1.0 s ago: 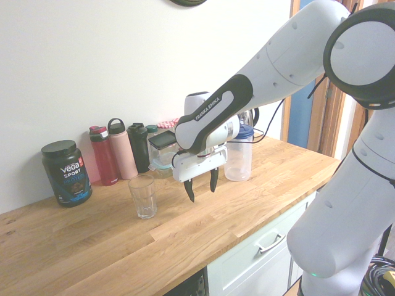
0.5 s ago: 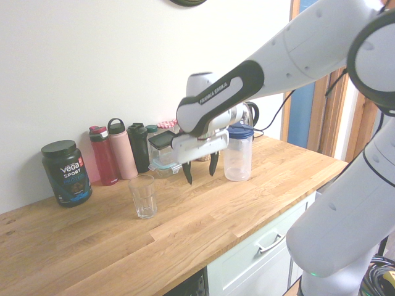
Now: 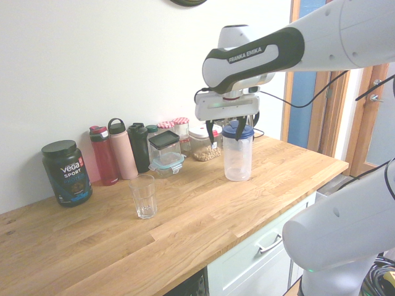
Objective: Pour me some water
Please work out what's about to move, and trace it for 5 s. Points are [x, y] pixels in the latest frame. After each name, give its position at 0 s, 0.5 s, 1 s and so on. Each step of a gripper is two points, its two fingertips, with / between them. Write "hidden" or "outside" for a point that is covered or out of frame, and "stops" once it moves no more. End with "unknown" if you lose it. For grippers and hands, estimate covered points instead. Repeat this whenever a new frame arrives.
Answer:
clear pitcher with blue lid: [238, 152] [238, 152] [238, 152] [238, 152] [238, 152] [236, 153] [232, 148] [206, 143] [192, 149] [181, 159] [180, 155]
robot gripper: [212, 144]/[237, 141] [224, 147]/[247, 144] [233, 149]/[254, 147] [233, 154]/[251, 151] [237, 155]/[250, 151] [240, 157]/[249, 151] [239, 148]/[248, 143] [219, 140]/[228, 134] [205, 143]/[211, 137] [193, 148]/[195, 142] [189, 140]/[191, 136]

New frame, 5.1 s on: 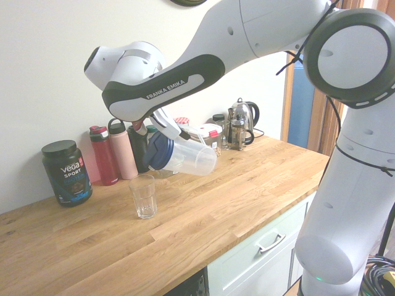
clear pitcher with blue lid: [180, 154] [174, 156] [175, 157] [174, 149] [188, 138] [206, 131] [220, 132] [234, 142] [236, 146] [234, 150] [234, 152]
robot gripper: [188, 139]/[191, 135] [183, 140]/[186, 137] [183, 141]/[186, 137] [187, 134]/[190, 130] [202, 127]/[206, 123] [219, 126]/[226, 122] [232, 133]/[241, 129] [244, 146]/[253, 140] [245, 150]/[254, 144] [243, 153]/[252, 147] [241, 155]/[252, 147]

